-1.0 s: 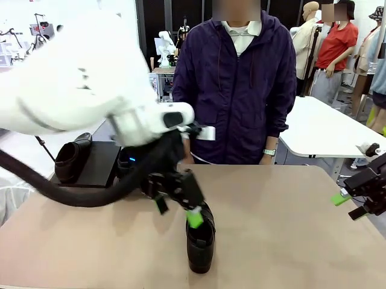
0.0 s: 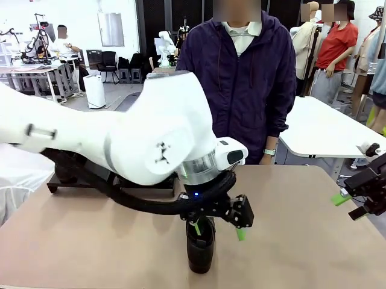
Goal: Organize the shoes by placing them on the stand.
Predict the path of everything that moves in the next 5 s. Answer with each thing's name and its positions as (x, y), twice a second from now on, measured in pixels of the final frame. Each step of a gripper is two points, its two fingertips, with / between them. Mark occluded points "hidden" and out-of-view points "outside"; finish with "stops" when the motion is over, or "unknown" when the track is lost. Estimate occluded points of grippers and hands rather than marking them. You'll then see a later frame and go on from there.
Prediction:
black leather shoe: (200, 237) (200, 237) (200, 237) (201, 237) (201, 237) (203, 238) (186, 239) (160, 240) (137, 235) (89, 194) (73, 175)
robot's left gripper: (240, 238)/(202, 231) (239, 227)/(206, 223) (241, 239)/(209, 237) (236, 245)/(207, 243) (227, 247)/(213, 246) (219, 247)/(218, 247) (211, 238)/(209, 238) (165, 258)/(163, 257) (159, 255)/(157, 255) (90, 196)/(88, 196) (75, 181)/(73, 181)

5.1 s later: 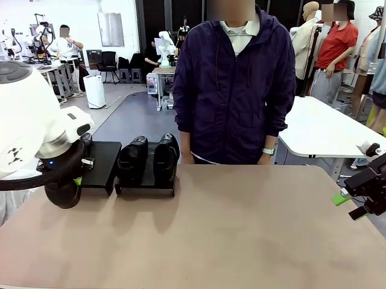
black leather shoe: (70, 171) (78, 161) (86, 152) (91, 154) (96, 158) stops
robot's left gripper: (77, 181)/(75, 181) (81, 174)/(80, 174) (92, 159)/(90, 159) (89, 159)/(88, 159) (99, 166)/(98, 166) (103, 167)/(95, 165) (103, 155)/(82, 152) (112, 163)/(88, 162) (59, 206)/(44, 206) (42, 225)/(23, 227) (41, 226)/(21, 228)

